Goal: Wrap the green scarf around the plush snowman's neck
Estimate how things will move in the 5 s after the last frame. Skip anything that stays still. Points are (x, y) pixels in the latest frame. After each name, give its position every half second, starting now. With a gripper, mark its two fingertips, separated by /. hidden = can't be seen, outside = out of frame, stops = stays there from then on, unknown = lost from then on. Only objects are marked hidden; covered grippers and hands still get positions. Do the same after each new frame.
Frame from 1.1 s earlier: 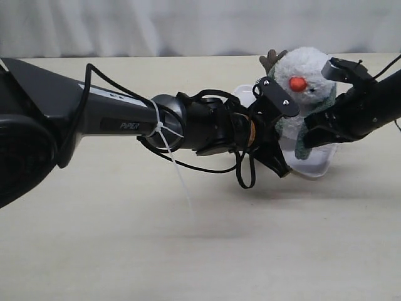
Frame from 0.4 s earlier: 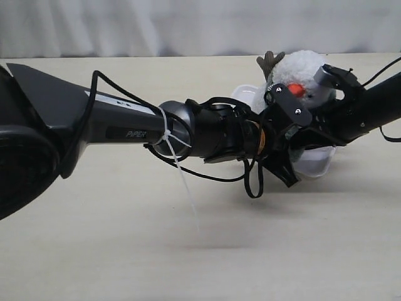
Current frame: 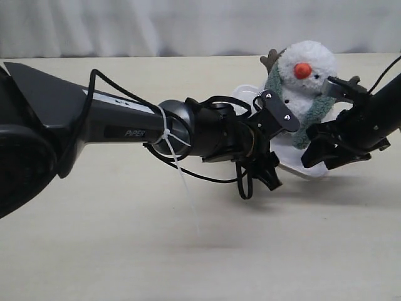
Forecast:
green scarf: (298, 103) (301, 98) (302, 99) (301, 101) (293, 111) (294, 115) (300, 103) stops
white plush snowman: (303, 90) (305, 87) (305, 88) (304, 89) (298, 97) (298, 97) (304, 90) stops
robot's left gripper: (254, 142)/(270, 165) (242, 119)/(254, 135) (242, 112)/(242, 112) (195, 124)/(195, 124) (27, 109)/(27, 109) (21, 107)/(21, 107) outside outside outside outside outside
robot's right gripper: (302, 163)/(325, 165) (340, 121)/(350, 120) (362, 30)/(365, 30) (319, 50)/(321, 50) (302, 95)/(304, 95) (306, 85)/(308, 85) outside outside outside stops

